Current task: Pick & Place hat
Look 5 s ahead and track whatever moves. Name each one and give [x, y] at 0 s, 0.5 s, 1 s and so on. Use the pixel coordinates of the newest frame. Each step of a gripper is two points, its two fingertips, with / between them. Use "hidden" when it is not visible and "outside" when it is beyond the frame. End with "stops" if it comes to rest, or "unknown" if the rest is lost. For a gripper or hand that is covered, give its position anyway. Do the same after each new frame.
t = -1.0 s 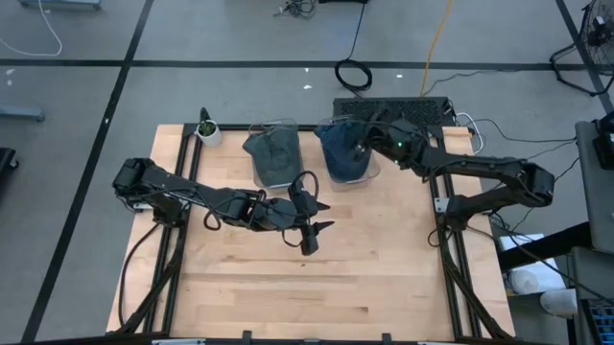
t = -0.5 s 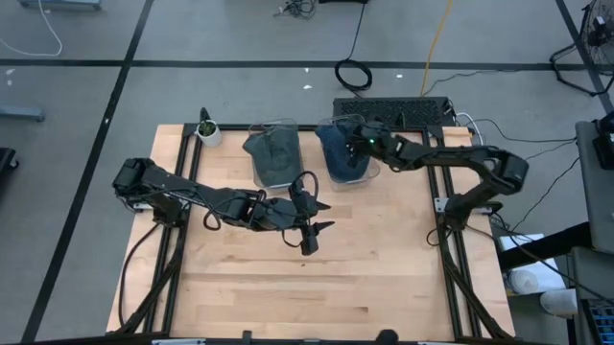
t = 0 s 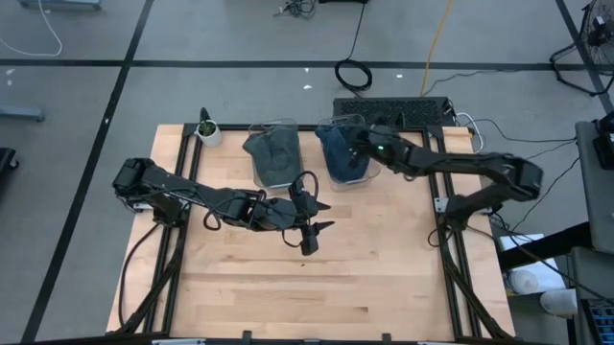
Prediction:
robot's left gripper: [331, 207]/[335, 222] [332, 207]/[335, 222] [304, 196]/[307, 213] [269, 191]/[271, 208] [250, 195]/[251, 210] [243, 201]/[242, 214] [241, 203]/[240, 217] stops
robot's right gripper: [345, 132]/[345, 132] [356, 152]/[356, 152] [376, 170]/[376, 170] [384, 175]/[384, 175] [399, 184]/[399, 184] [389, 199]/[389, 198] [386, 215]/[386, 214] [386, 222]/[386, 222] [383, 213]/[383, 213] stops

